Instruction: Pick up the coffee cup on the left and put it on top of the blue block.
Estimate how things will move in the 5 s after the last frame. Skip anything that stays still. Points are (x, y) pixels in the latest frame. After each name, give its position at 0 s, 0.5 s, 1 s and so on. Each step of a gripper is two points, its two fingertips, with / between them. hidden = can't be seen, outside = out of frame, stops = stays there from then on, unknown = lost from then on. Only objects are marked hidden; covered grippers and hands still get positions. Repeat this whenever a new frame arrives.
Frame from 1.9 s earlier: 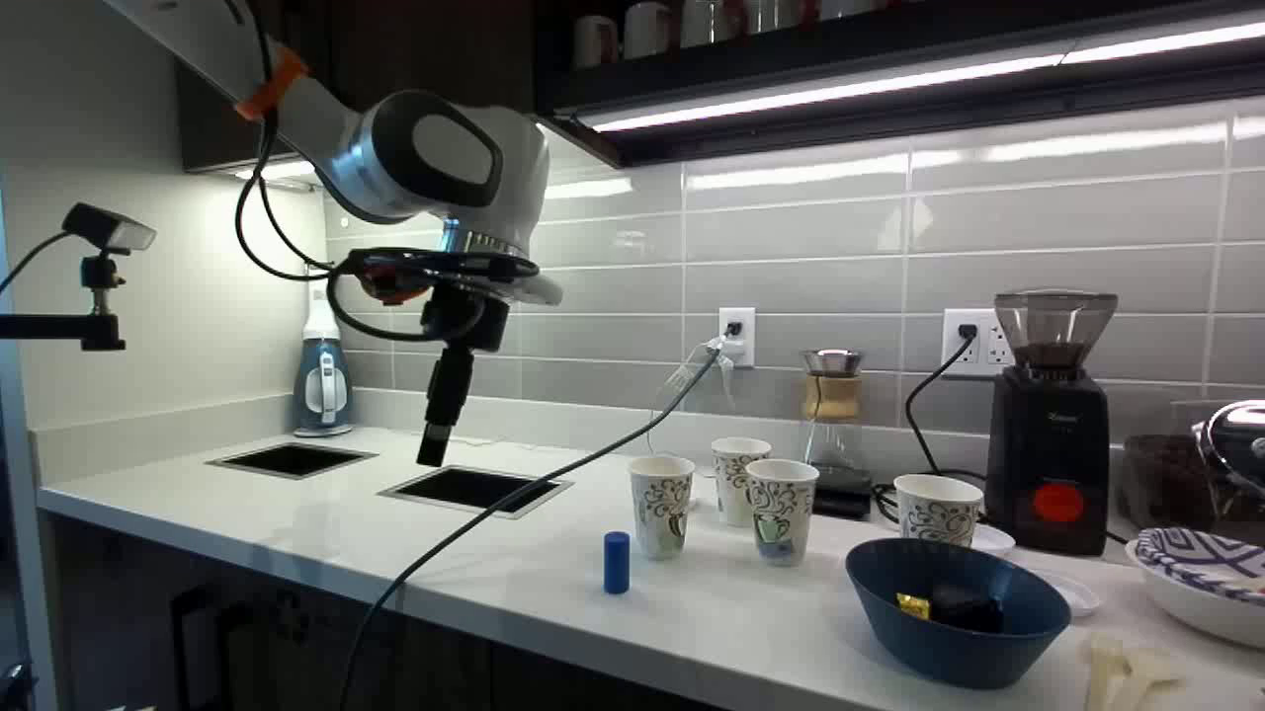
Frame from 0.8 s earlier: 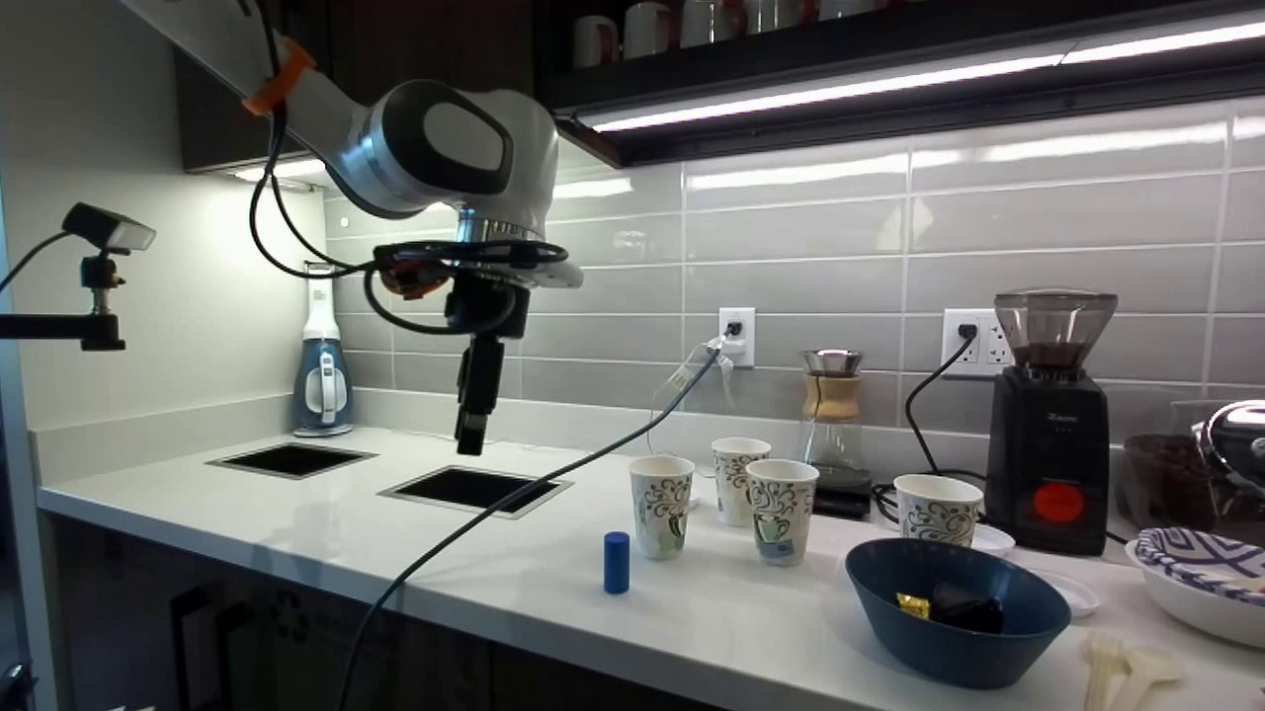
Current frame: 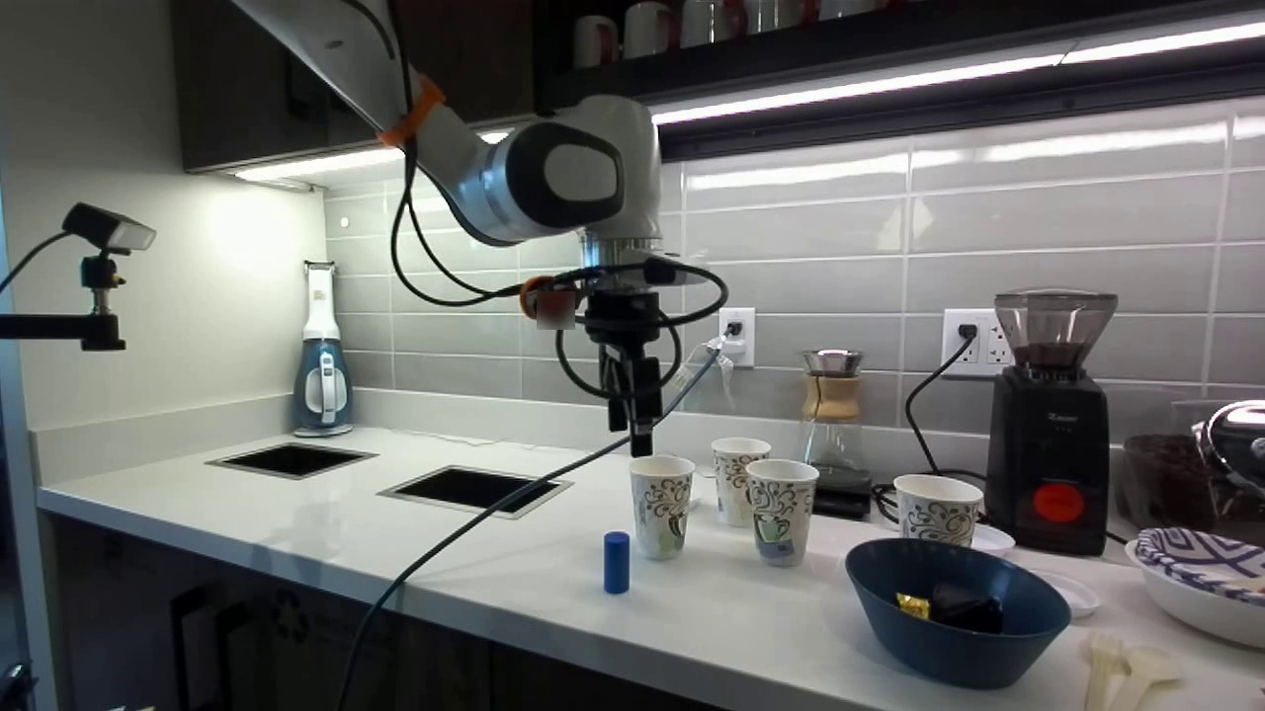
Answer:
patterned paper coffee cup: (662, 506) (662, 506) (662, 506) (661, 507) (648, 484) (631, 449) (613, 435) (610, 452) (612, 459) (613, 464) (616, 471)
gripper: (643, 455)/(621, 432) (684, 480)/(660, 454) (678, 493)/(662, 476) (673, 491)/(669, 486) (675, 469)/(674, 468) (651, 419)/(650, 418) (621, 408)/(620, 407) (617, 427)/(617, 426) (621, 432)/(621, 432) (620, 439)/(620, 438) (625, 447)/(624, 446)

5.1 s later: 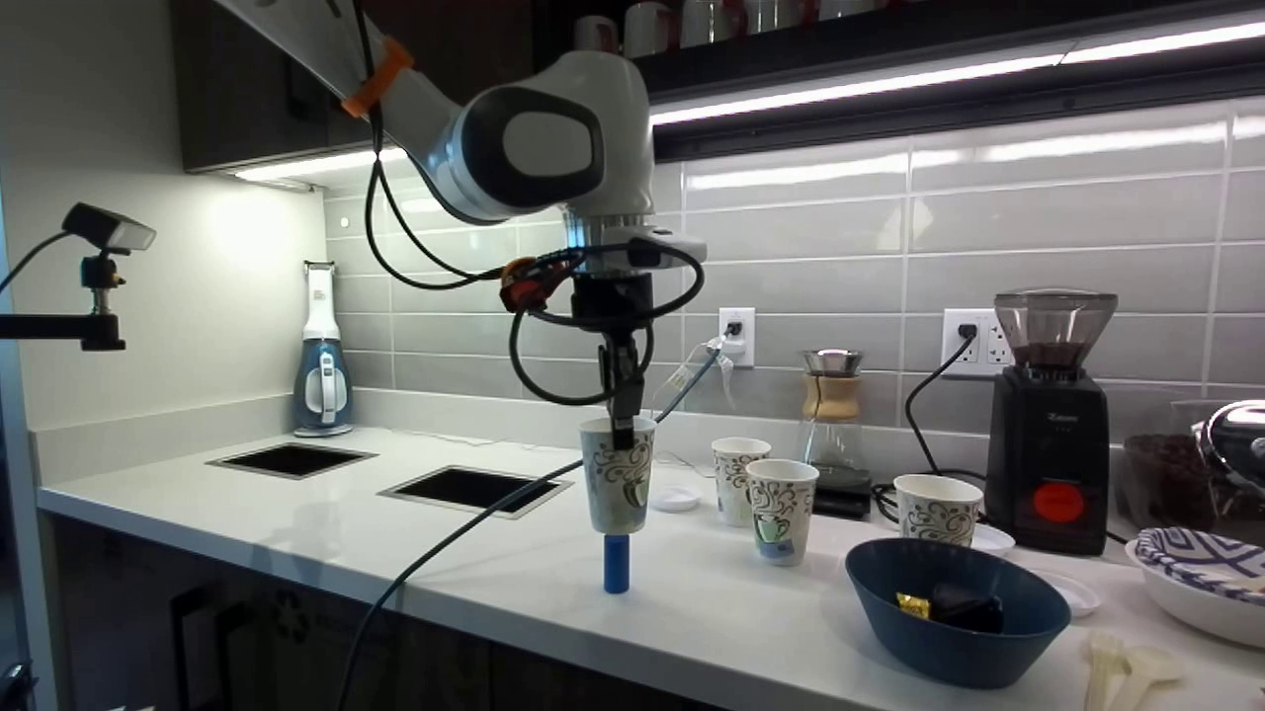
gripper: (625, 448)/(625, 447) (625, 456)/(625, 455) (626, 461)/(626, 460) (627, 462)/(627, 461) (626, 467)/(626, 466) (624, 471)/(624, 470) (628, 470)/(628, 469) (629, 471)/(629, 470) (630, 475)/(627, 469) (633, 481)/(622, 457) (636, 399)/(608, 378)

